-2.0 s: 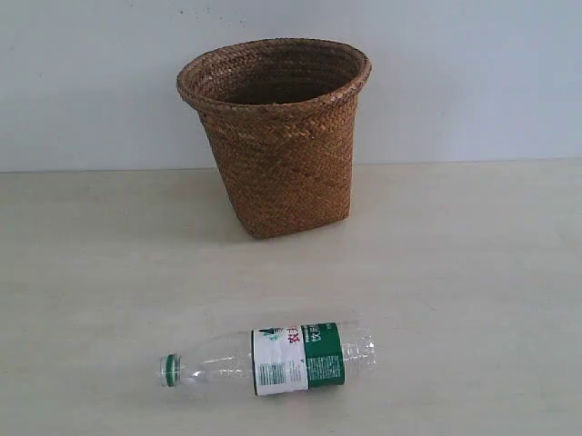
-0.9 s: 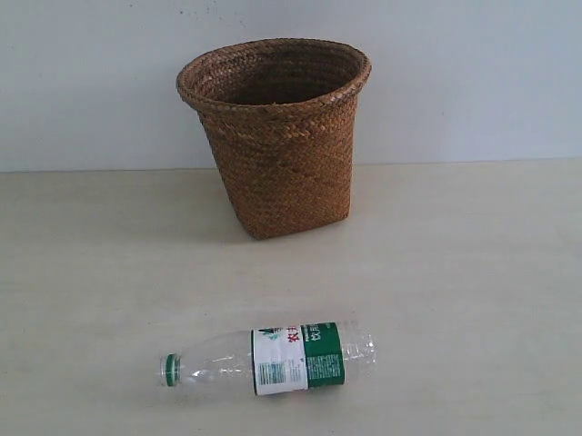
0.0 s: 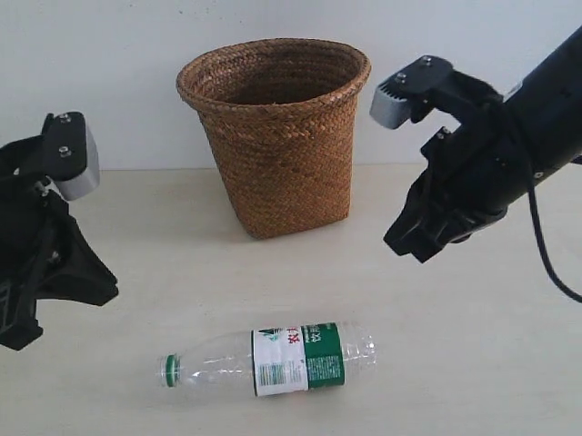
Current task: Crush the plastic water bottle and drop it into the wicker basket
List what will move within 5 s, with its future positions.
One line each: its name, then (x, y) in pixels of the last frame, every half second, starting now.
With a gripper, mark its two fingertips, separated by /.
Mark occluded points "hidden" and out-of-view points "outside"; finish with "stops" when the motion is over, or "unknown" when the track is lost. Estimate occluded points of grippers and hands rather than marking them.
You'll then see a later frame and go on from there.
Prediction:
robot's left gripper: (112, 290)/(112, 294) (153, 318)/(142, 382) (180, 333)/(170, 399) (185, 341)/(176, 404) (184, 363)/(179, 401) (187, 364)/(184, 395) (187, 364)/(184, 395) (185, 367)/(182, 398) (189, 370)/(187, 401) stops
robot's right gripper: (390, 248)/(390, 248) (350, 287)/(350, 287) (343, 288)/(343, 288) (341, 287)/(341, 287) (340, 286)/(340, 286) (297, 290)/(297, 289) (268, 320)/(268, 320) (273, 351)/(273, 350) (294, 364)/(294, 364) (294, 372)/(294, 372) (289, 338)/(289, 338)

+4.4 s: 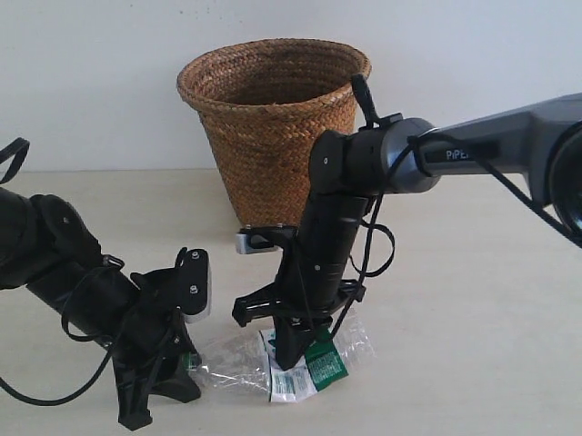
clear plastic water bottle: (277, 362) (277, 361) (277, 360) (277, 360) (277, 360) (278, 358) (282, 343) (297, 298) (311, 253) (275, 29) (271, 111)
robot's left gripper: (192, 368)/(190, 399) (192, 368)/(190, 399) (192, 368)/(190, 399) (191, 369)/(189, 399) (191, 368)/(190, 399) (191, 368)/(190, 398) (189, 368)/(187, 399) (195, 365)/(189, 398) (214, 262)/(210, 292) (195, 6)/(224, 61) (207, 50)/(211, 59)
robot's right gripper: (294, 373)/(294, 373) (289, 350)/(289, 350) (249, 321)/(249, 321) (261, 368)/(262, 367) (270, 368)/(270, 368) (284, 360)/(284, 360) (310, 291)/(310, 291) (446, 251)/(446, 251) (519, 305)/(519, 305) (493, 296)/(493, 296) (487, 284)/(487, 284)

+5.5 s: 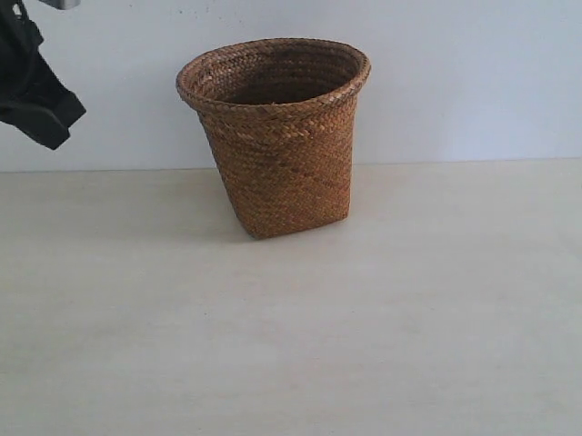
robot's left gripper: (53, 137)/(57, 139) outside outside outside outside outside outside outside outside stops

